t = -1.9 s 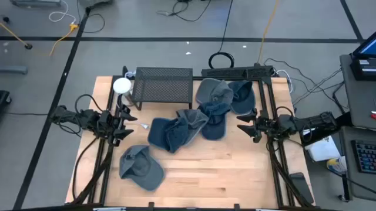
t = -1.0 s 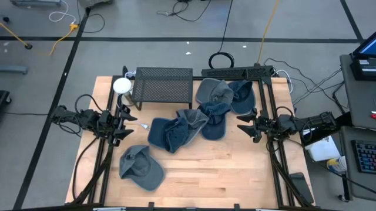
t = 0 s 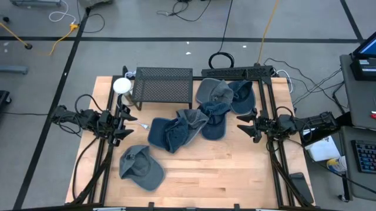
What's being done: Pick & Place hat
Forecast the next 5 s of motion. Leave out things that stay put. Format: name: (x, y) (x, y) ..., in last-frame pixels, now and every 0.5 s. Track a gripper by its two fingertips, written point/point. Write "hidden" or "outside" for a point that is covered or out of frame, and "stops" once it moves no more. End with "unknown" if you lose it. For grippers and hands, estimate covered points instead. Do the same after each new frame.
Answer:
robot's right gripper: (235, 128)/(234, 120) (236, 127)/(237, 118) (235, 124)/(239, 116) (234, 127)/(243, 122) (236, 125)/(246, 122) (236, 115)/(246, 112) (242, 98)/(252, 96) (250, 89)/(260, 88) (252, 98)/(261, 98) (251, 101)/(261, 101) (248, 100)/(256, 101)

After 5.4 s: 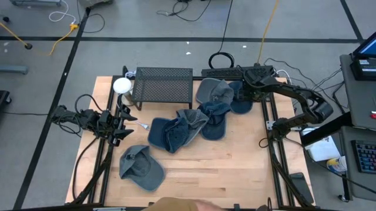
dark blue baseball cap: (241, 97) (246, 96) (251, 87) (238, 77) (226, 66) (212, 58) (191, 65) (166, 82) (142, 99) (144, 99) (148, 99)
robot's left gripper: (137, 120)/(133, 131) (137, 120)/(133, 131) (137, 120)/(133, 131) (137, 120)/(133, 131) (137, 120)/(133, 131) (137, 120)/(133, 131) (137, 120)/(133, 131) (137, 120)/(133, 131) (135, 119)/(131, 130) (132, 116)/(127, 127) (127, 115)/(115, 117)
robot's right gripper: (252, 101)/(252, 101) (259, 99)/(259, 99) (261, 91)/(261, 91) (253, 74)/(253, 74) (240, 62)/(240, 62) (221, 68)/(221, 68) (205, 74)/(205, 74) (182, 89)/(182, 89) (159, 101)/(159, 101) (157, 103)/(157, 103) (162, 99)/(162, 99)

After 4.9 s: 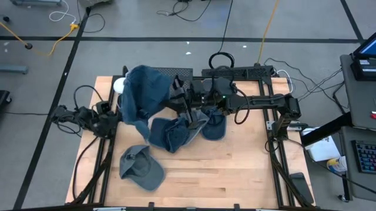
dark blue baseball cap: (146, 100) (157, 97) (167, 105) (171, 117) (175, 126) (176, 127) (178, 129) (163, 127) (151, 119) (150, 105) (151, 97)
robot's left gripper: (128, 115)/(117, 118) (123, 112)/(111, 109) (135, 114)/(122, 110) (151, 118)/(138, 114) (165, 123)/(153, 119) (161, 122)/(150, 118) (151, 121)/(150, 121) (143, 121)/(142, 121) (121, 106)/(121, 106) (123, 99)/(122, 99) (126, 93)/(126, 93)
robot's right gripper: (161, 101)/(160, 100) (168, 94)/(168, 93) (173, 94)/(173, 94) (177, 105)/(176, 105) (177, 104)/(177, 104) (177, 107)/(176, 106) (176, 107)/(176, 106) (174, 112)/(170, 102) (175, 106)/(173, 94) (178, 113)/(181, 109) (179, 115)/(183, 112)

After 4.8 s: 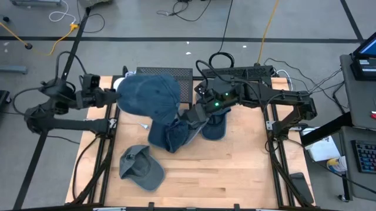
dark blue baseball cap: (150, 97) (153, 96) (156, 96) (165, 94) (174, 92) (175, 89) (170, 85) (165, 82) (165, 80) (168, 85) (169, 87)
robot's left gripper: (124, 95)/(124, 95) (128, 92)/(128, 92) (133, 93)/(133, 93) (134, 93)/(133, 93) (136, 95)/(136, 98) (136, 97)/(136, 100) (136, 98)/(136, 101) (136, 97)/(136, 100) (137, 95)/(137, 98) (141, 97)/(142, 99) (141, 95)/(141, 98)
robot's right gripper: (180, 118)/(183, 116) (177, 106)/(181, 103) (176, 104)/(178, 100) (180, 104)/(180, 104) (180, 86)/(180, 86) (180, 64)/(180, 64) (166, 65)/(166, 65) (159, 71)/(159, 71) (162, 70)/(163, 69) (167, 75)/(170, 76) (175, 76)/(180, 77)

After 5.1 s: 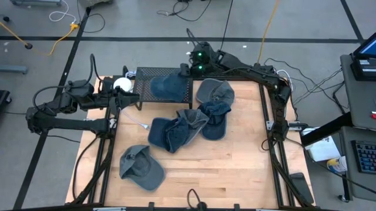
robot's left gripper: (141, 95)/(141, 98) (151, 95)/(152, 96) (161, 87)/(165, 88) (171, 65)/(177, 65) (188, 65)/(191, 66) (184, 70)/(192, 72) (186, 71)/(192, 75) (188, 74)/(194, 81) (180, 71)/(190, 80) (186, 78)/(195, 86) (183, 77)/(191, 84)
robot's right gripper: (178, 74)/(184, 75) (202, 68)/(210, 67) (218, 60)/(225, 58) (228, 59)/(234, 55) (229, 67)/(235, 61) (230, 67)/(235, 60) (230, 67)/(235, 60) (230, 66)/(235, 60) (238, 64)/(244, 58) stops

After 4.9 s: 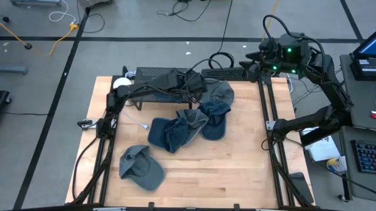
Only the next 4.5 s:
dark blue baseball cap: (170, 87) (168, 87) (164, 87) (163, 87) (162, 86) (156, 85) (147, 85) stops
robot's left gripper: (184, 78)/(192, 85) (181, 81)/(182, 82) (172, 81)/(172, 82) (171, 80)/(171, 80) (170, 79)/(171, 79) (161, 79)/(161, 79) (157, 78)/(157, 78) (152, 77)/(158, 81) (145, 90)/(154, 94) (139, 97)/(148, 101)
robot's right gripper: (239, 63)/(245, 57) (238, 59)/(244, 52) (238, 58)/(243, 52) (238, 58)/(243, 52) (238, 58)/(243, 52) (238, 58)/(244, 51) (236, 54)/(241, 47) (236, 55)/(241, 48) stops

